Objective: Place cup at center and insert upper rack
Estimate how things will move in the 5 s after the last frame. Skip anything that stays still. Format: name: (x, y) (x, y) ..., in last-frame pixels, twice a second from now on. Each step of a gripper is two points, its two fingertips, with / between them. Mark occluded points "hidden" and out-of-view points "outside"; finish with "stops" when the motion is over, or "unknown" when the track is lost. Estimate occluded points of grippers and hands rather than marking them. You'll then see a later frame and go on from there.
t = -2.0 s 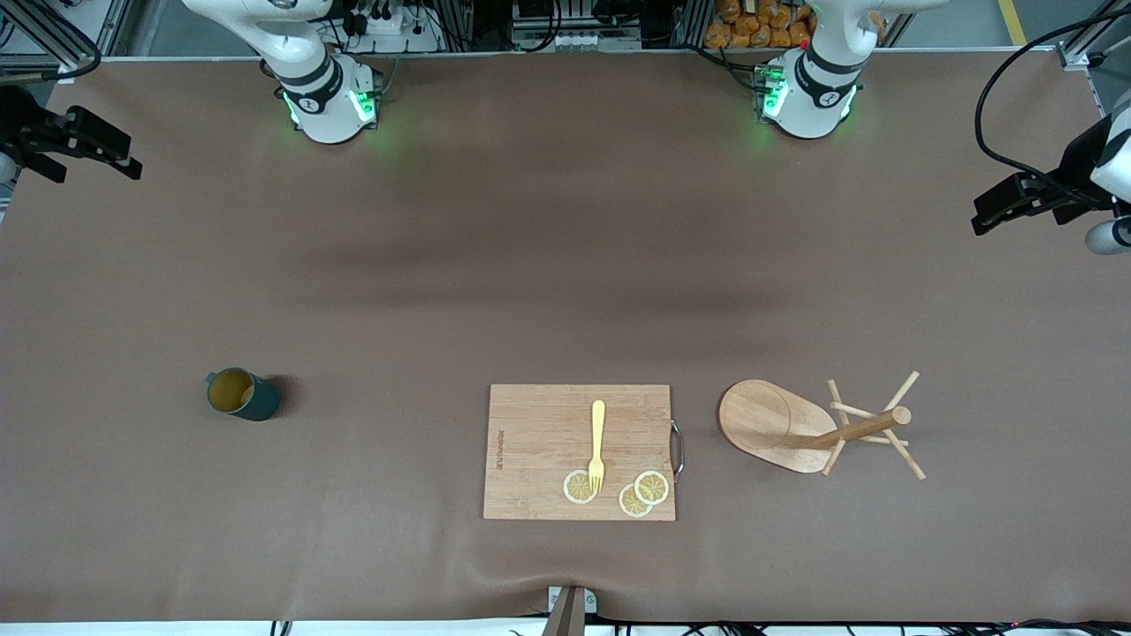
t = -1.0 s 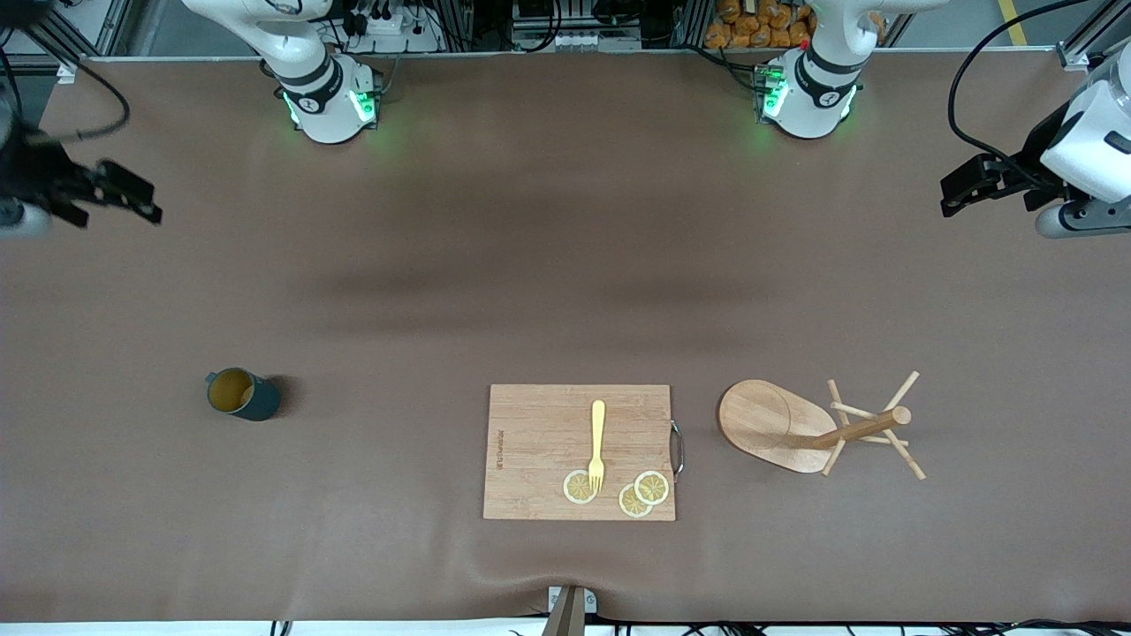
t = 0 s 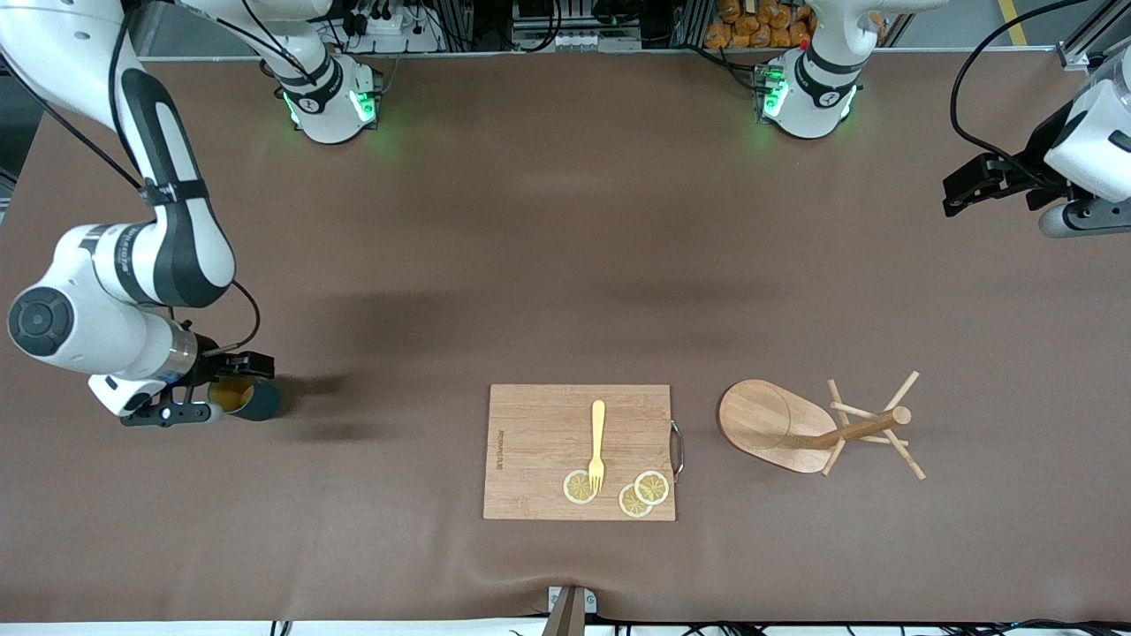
dark teal mug: (242, 394) (242, 394) (242, 394) (242, 394) (246, 401) (304, 395) (406, 359) (500, 307) (550, 274) (560, 265) (562, 263)
robot's right gripper: (216, 376)/(267, 373) (219, 385)/(268, 382) (228, 390)/(274, 387) (247, 392)/(266, 390) (256, 396)/(258, 396) (309, 390)/(312, 389) (423, 351)/(426, 350) (515, 293)/(517, 293) (557, 258)/(559, 258) (570, 257)/(572, 257) (574, 257)/(576, 257)

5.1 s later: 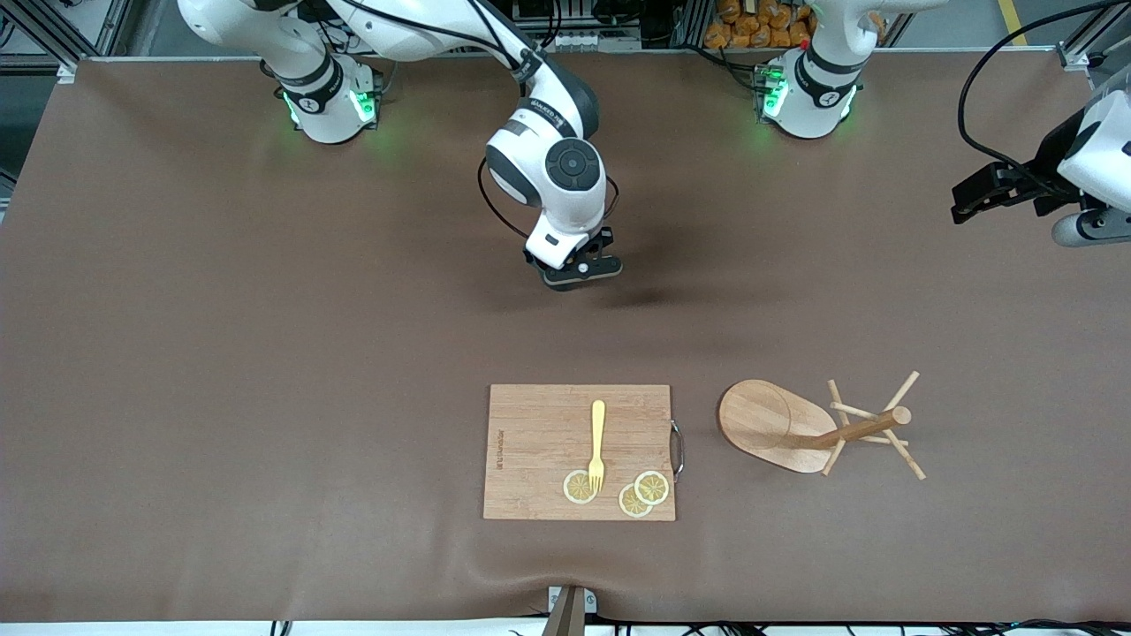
robot's left gripper: (957, 218)/(1033, 210) (956, 223)/(1031, 215) (955, 224)/(1031, 216) (950, 230)/(1024, 222) (945, 232)/(1019, 225) (844, 219)/(916, 219) (668, 231)/(732, 220) (555, 227)/(612, 205) (517, 236)/(565, 210) (510, 230)/(553, 203) (520, 237)/(556, 208)
robot's right gripper: (574, 257)/(576, 257) (575, 256)/(579, 256) (563, 261)/(599, 257) (542, 272)/(594, 265) (386, 276)/(448, 268) (182, 270)/(251, 264) (39, 260)/(113, 254) (34, 240)/(110, 237) (48, 241)/(122, 238) stops

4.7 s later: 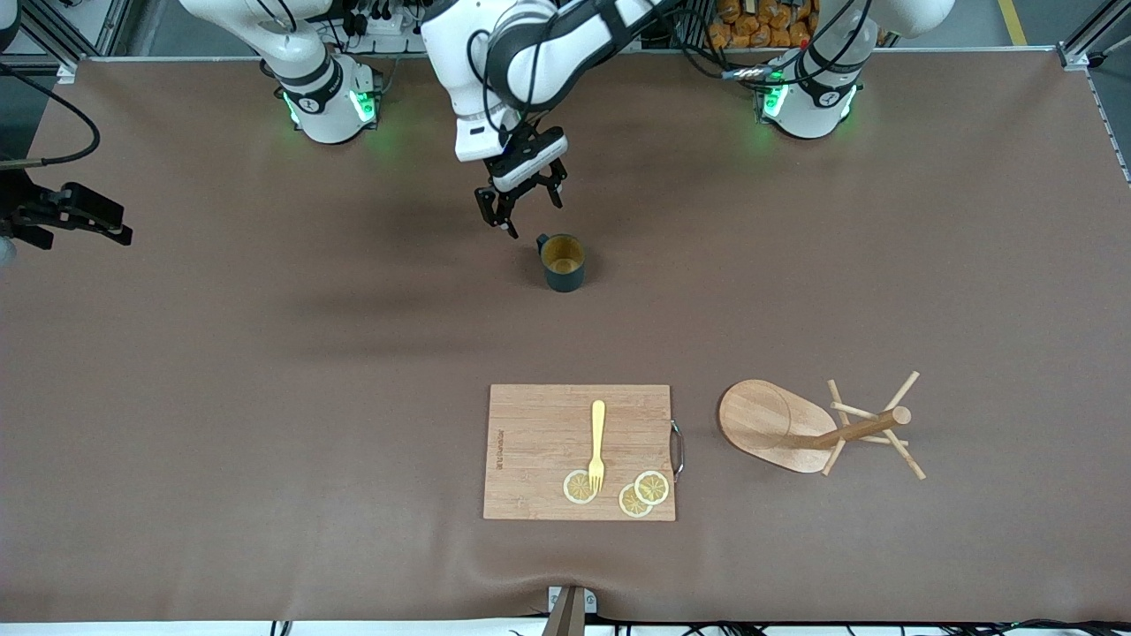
robot's left gripper: (516, 235)/(556, 207) (519, 233)/(554, 206) (522, 236)/(555, 214) (514, 233)/(546, 213) (520, 245)/(550, 226) (531, 248)/(555, 232) (535, 250)/(556, 235) (537, 250)/(555, 238) (540, 252)/(555, 242) stops

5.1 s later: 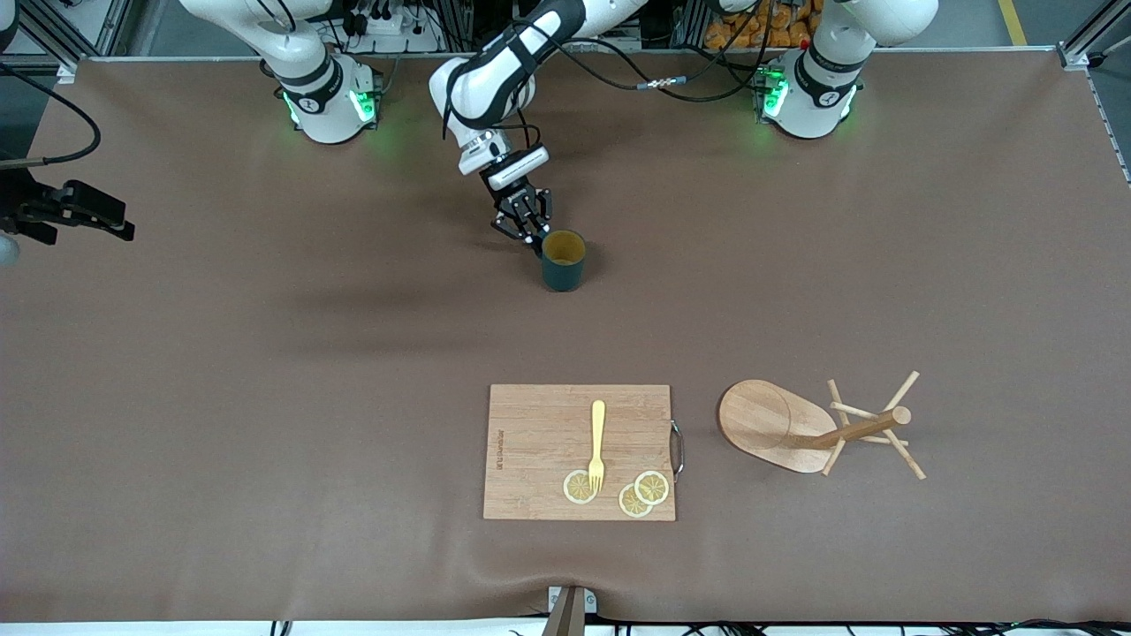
dark teal mug: (562, 260) (548, 241) (535, 220) (522, 201) (530, 180) (591, 212) (656, 250) (697, 277) (730, 300) (756, 319) (786, 339)
robot's left gripper: (540, 250)/(548, 245) (521, 232)/(529, 226) (505, 207)/(513, 201) (494, 192)/(502, 186) (498, 162)/(504, 154) (564, 194)/(570, 184) (640, 229)/(645, 218) (683, 260)/(688, 249) (735, 287)/(739, 275) (763, 306)/(766, 294) (798, 327)/(800, 315)

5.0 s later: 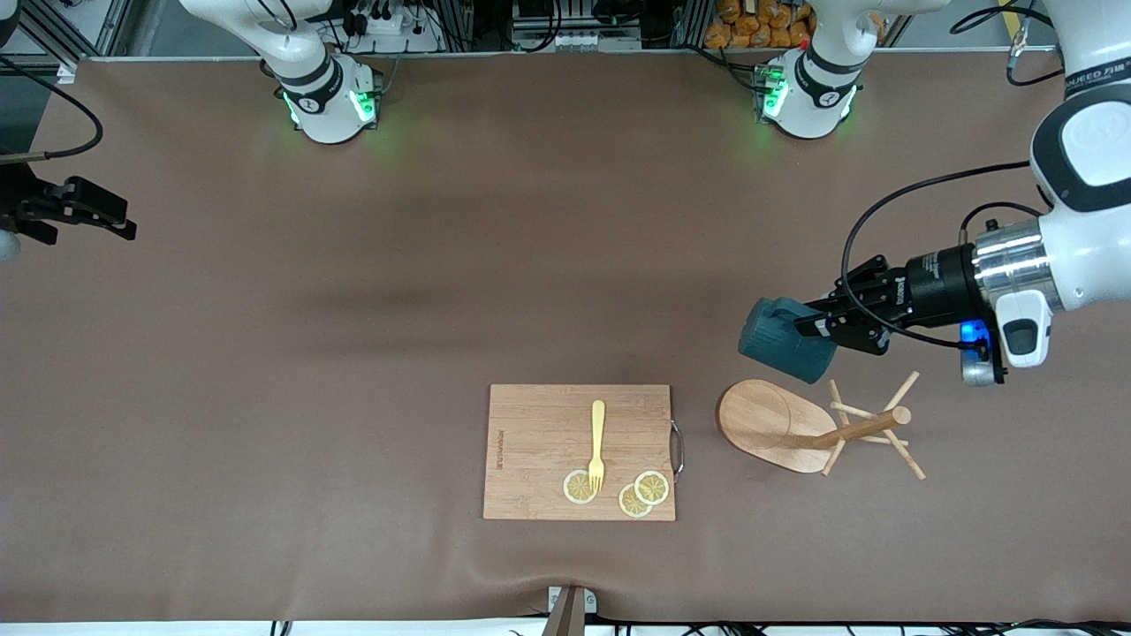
dark teal mug: (786, 339) (797, 361) (804, 375) (809, 387) (813, 397) (818, 407) (827, 413) stops
robot's left gripper: (798, 327)/(800, 315) (812, 351)/(813, 339) (821, 367)/(821, 355) (824, 381)/(823, 369) (838, 393)/(836, 380) (839, 402)/(837, 389) (856, 411)/(852, 398) (860, 412)/(855, 398) (863, 412)/(859, 399) (863, 414)/(858, 401) (873, 430)/(858, 385)

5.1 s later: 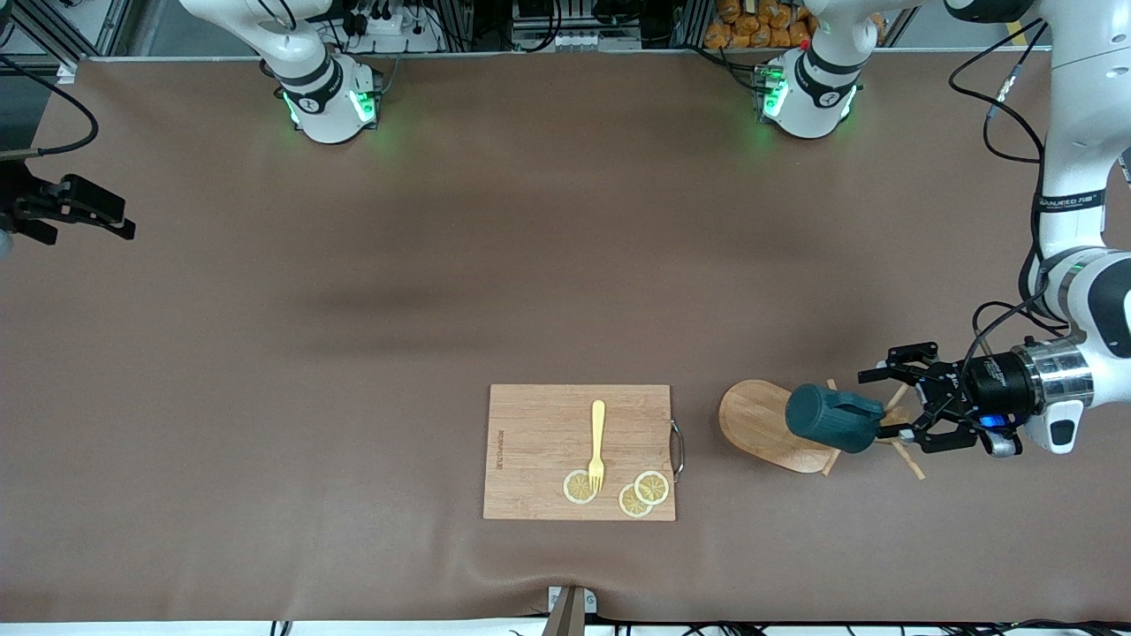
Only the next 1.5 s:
robot's left gripper: (878, 432)/(860, 381) (938, 409)/(912, 348) (958, 326)/(948, 274) (901, 248)/(951, 219)

